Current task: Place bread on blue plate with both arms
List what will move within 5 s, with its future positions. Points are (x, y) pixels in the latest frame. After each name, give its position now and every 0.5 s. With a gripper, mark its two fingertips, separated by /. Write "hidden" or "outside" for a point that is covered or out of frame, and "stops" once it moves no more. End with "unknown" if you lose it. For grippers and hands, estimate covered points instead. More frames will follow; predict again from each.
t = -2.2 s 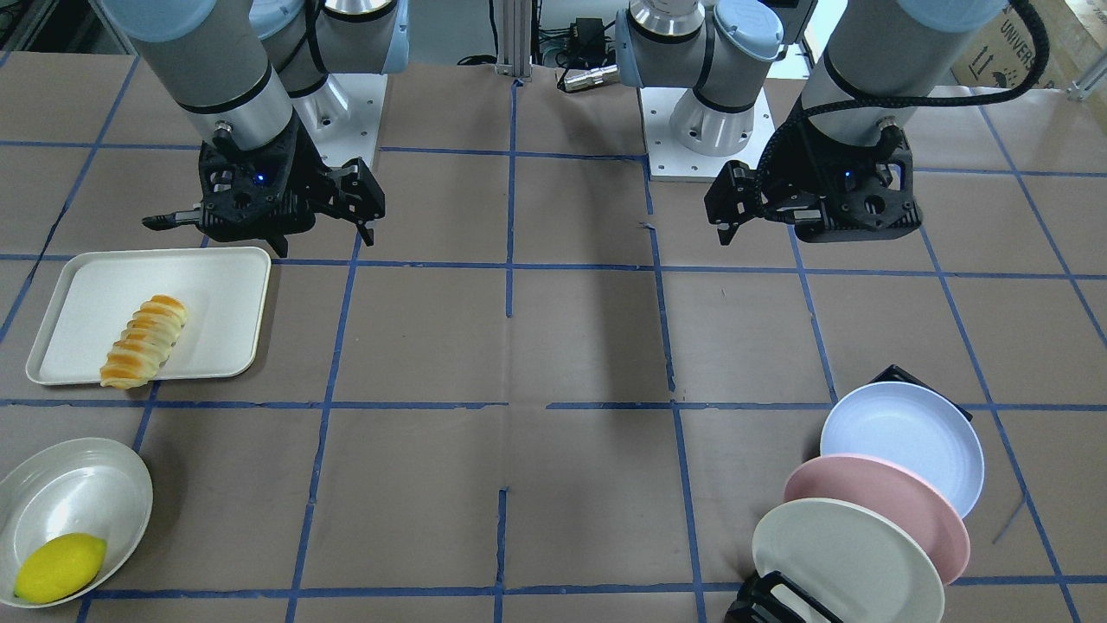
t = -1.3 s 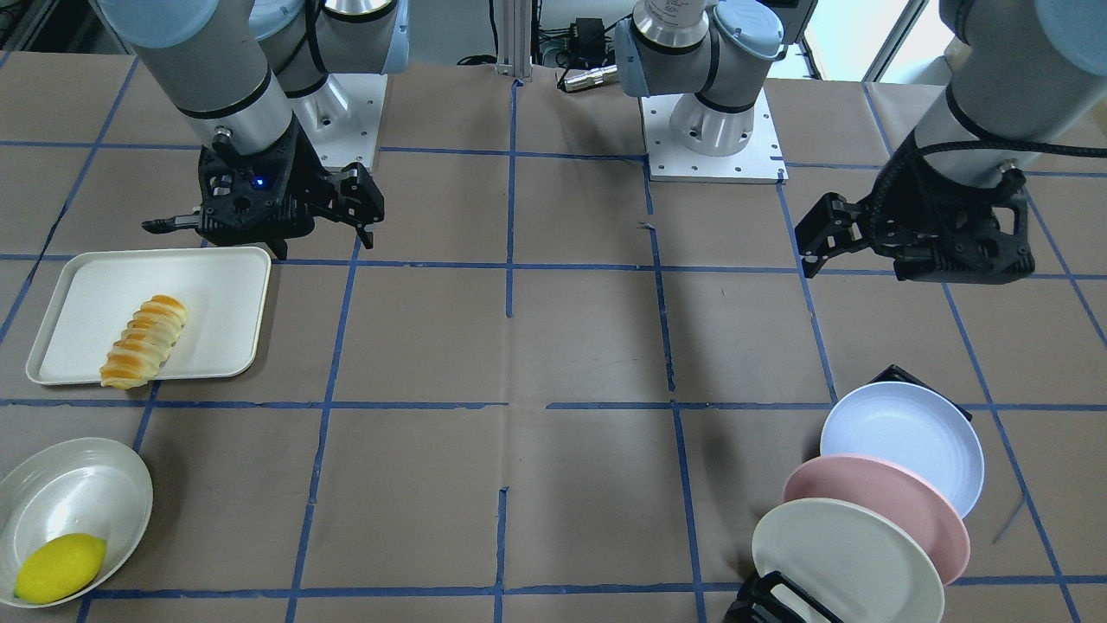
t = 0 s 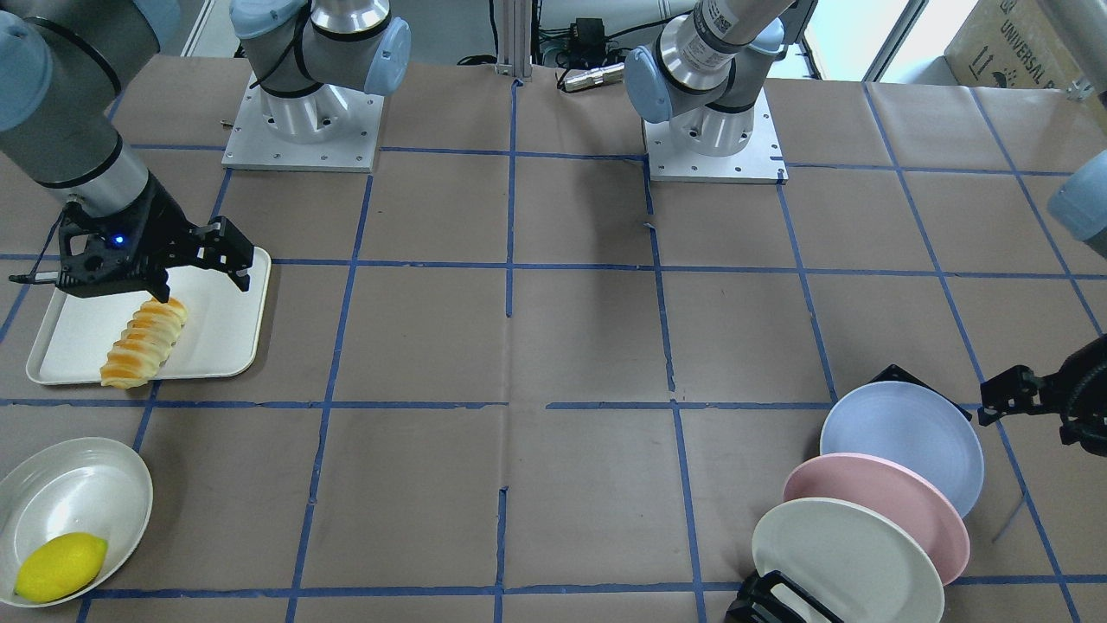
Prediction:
bread roll: (144, 341) (144, 341) (144, 341) (144, 341) (141, 343) (138, 345) (130, 350) (120, 354) (170, 328) (220, 302) (255, 288)
blue plate: (901, 452) (901, 452) (901, 452) (901, 452) (903, 452) (904, 452) (909, 444) (914, 432) (844, 394) (774, 357) (701, 348)
robot's left gripper: (1061, 432)/(985, 415) (1029, 460)/(962, 443) (1015, 464)/(953, 448) (1008, 464)/(947, 449) (986, 458)/(942, 448) (975, 456)/(948, 451) (975, 455)/(970, 454) (990, 438)/(986, 437) (972, 381)/(969, 380) (881, 337)/(877, 337) (743, 339)/(739, 338)
robot's right gripper: (247, 288)/(173, 297) (223, 300)/(153, 310) (235, 298)/(169, 309) (229, 306)/(166, 317) (203, 305)/(137, 317) (188, 319)/(124, 336) (183, 338)/(125, 353) (147, 346)/(130, 350) (151, 326)/(131, 330) (250, 284)/(228, 285) (283, 273)/(261, 274)

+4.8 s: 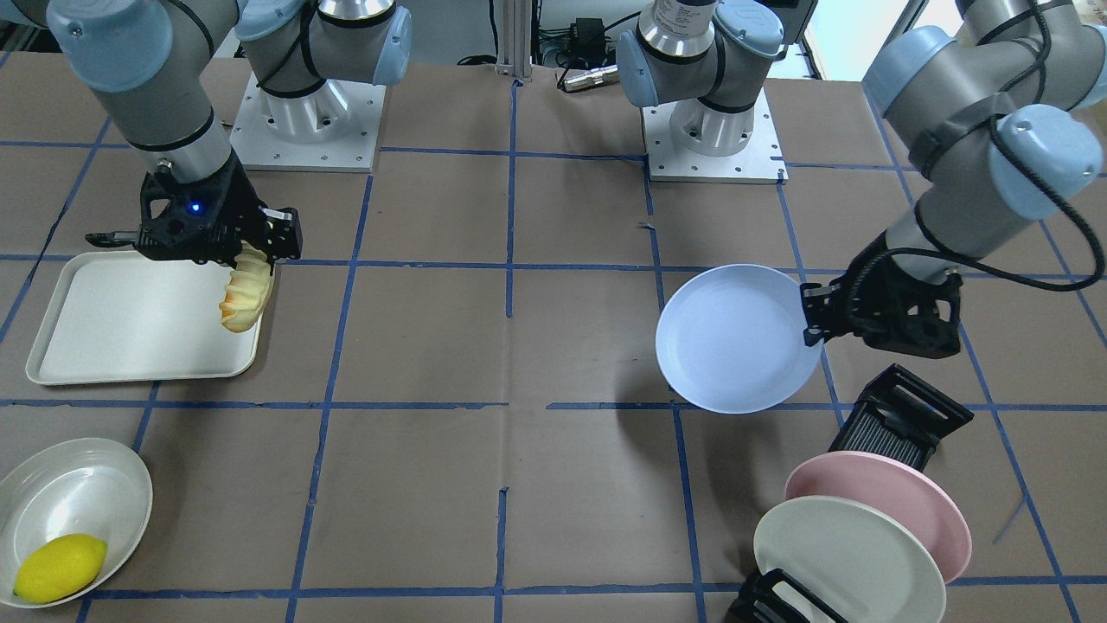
bread roll: (246, 289) (264, 287) (283, 286) (301, 284) (385, 314) (474, 346) (500, 373) (498, 396) (493, 416) (472, 420) (467, 421)
blue plate: (739, 337) (664, 358) (589, 379) (514, 400) (506, 404) stops
robot's left gripper: (811, 340)/(808, 339) (690, 345)/(686, 344) (610, 389)/(607, 388) (577, 410)/(572, 408) (594, 417)/(559, 405) (692, 393)/(624, 381) (788, 329)/(708, 324) (825, 296)/(741, 294) (828, 291)/(744, 289) (830, 280)/(745, 278) (828, 281)/(745, 279)
robot's right gripper: (276, 276)/(253, 277) (292, 271)/(270, 272) (316, 270)/(294, 270) (333, 270)/(310, 271) (359, 276)/(336, 277) (472, 308)/(448, 311) (542, 366)/(519, 371) (522, 383)/(499, 387) (512, 386)/(477, 391) (532, 386)/(465, 394) (513, 389)/(444, 398)

